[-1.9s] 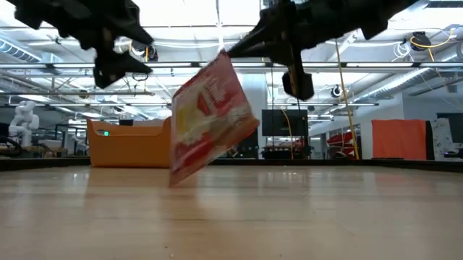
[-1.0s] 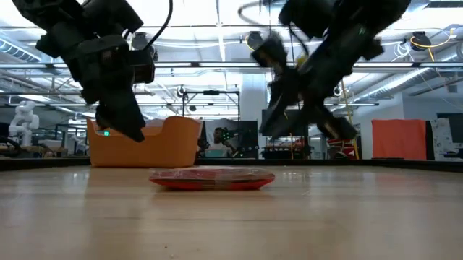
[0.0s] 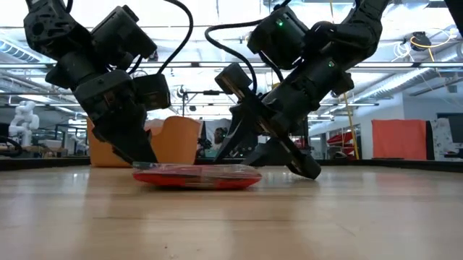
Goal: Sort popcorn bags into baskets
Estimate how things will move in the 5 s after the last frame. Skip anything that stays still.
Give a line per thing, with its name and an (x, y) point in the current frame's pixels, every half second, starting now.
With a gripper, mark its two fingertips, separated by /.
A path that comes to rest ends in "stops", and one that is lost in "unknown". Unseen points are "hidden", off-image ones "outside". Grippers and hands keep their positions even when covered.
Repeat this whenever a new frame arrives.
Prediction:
red popcorn bag: (197, 176) (185, 173) (177, 134) (215, 84) (226, 66) (224, 58) (223, 39) (223, 8) hidden hidden hidden
robot's left gripper: (160, 182)/(157, 176) (152, 175)/(149, 166) (157, 94)/(156, 74) (178, 68)/(173, 28) (195, 49)/(192, 22) (212, 53)/(211, 42) (213, 34)/(213, 30) outside outside outside outside
robot's right gripper: (214, 165)/(226, 178) (216, 164)/(217, 166) (198, 131)/(199, 133) (232, 72)/(232, 73) (243, 47)/(243, 48) (240, 47)/(241, 48) (239, 38)/(242, 43) outside/(264, 2) outside outside outside

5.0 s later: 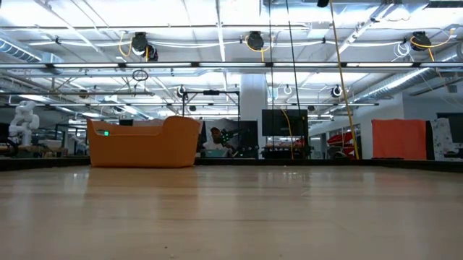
red popcorn bag: hidden hidden hidden hidden hidden (354, 2) (362, 26) (369, 51) (364, 57) (356, 58) (352, 62)
robot's left gripper: outside outside outside outside outside outside (294, 10)/outside (327, 44)/(341, 2) (329, 54)/(342, 22) (330, 51)/(339, 31) (330, 51)/(332, 48)
robot's right gripper: outside outside outside outside outside outside (371, 24)/(369, 29) (372, 41)/(370, 46) (369, 41)/(367, 46) (358, 45)/(357, 50) (353, 52)/(351, 57)

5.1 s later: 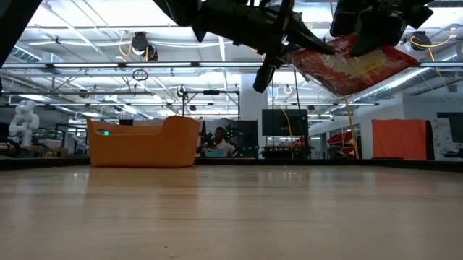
red popcorn bag: (352, 63) (329, 37) (291, 20) (233, 16) (206, 32) (186, 53) (174, 73) (168, 92) (163, 108) (162, 117) (160, 127)
robot's left gripper: (330, 51)/(331, 48) (322, 28)/(323, 25) (276, 18)/(277, 15) (222, 11)/(223, 8) (185, 21)/(186, 19) (171, 45)/(173, 43) (165, 66)/(167, 63) (161, 84)/(162, 81) (154, 105)/(156, 103) (154, 113)/(156, 111) (158, 123)/(162, 118)
robot's right gripper: (351, 55)/(349, 60) (343, 18)/(337, 46) outside/(323, 18) outside/(321, 22) (315, 4)/(316, 30) (310, 6)/(313, 33) (311, 9)/(313, 35) (311, 12)/(314, 37) (310, 15)/(314, 39) stops

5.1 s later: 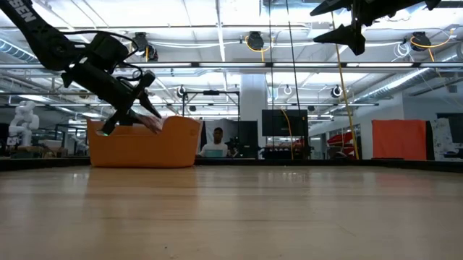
red popcorn bag: (159, 129) (151, 139) stops
robot's left gripper: (157, 124)/(162, 117) (149, 117)/(160, 104) (155, 67)/(159, 58) (158, 21)/(158, 20) (160, 1)/outside outside (147, 4)/(147, 3) (144, 11)/(144, 11) (130, 34)/(130, 34) (124, 71)/(124, 71) (119, 76)/(119, 76)
robot's right gripper: (310, 16)/(314, 40) (310, 15)/(314, 40) (310, 15)/(313, 39) (310, 10)/(311, 32) outside outside outside outside (316, 31)/(316, 31) (337, 56)/(337, 56) (347, 65)/(347, 65)

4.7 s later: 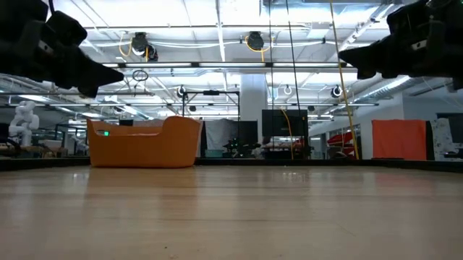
robot's left gripper: (123, 75)/(123, 75) (117, 70)/(117, 70) (111, 60)/(111, 60) (112, 62)/(112, 62) (112, 62)/(112, 62) (114, 65)/(114, 65) (112, 65)/(112, 64) (112, 64)/(112, 64) (106, 58)/(106, 58) (104, 42)/(104, 42) (106, 60)/(105, 59)
robot's right gripper: (340, 58)/(340, 58) (348, 66)/(348, 66) (352, 66)/(352, 66) (353, 64)/(353, 64) (358, 68)/(358, 68) (365, 64)/(365, 64) (363, 65)/(363, 65) (369, 61)/(369, 61) stops

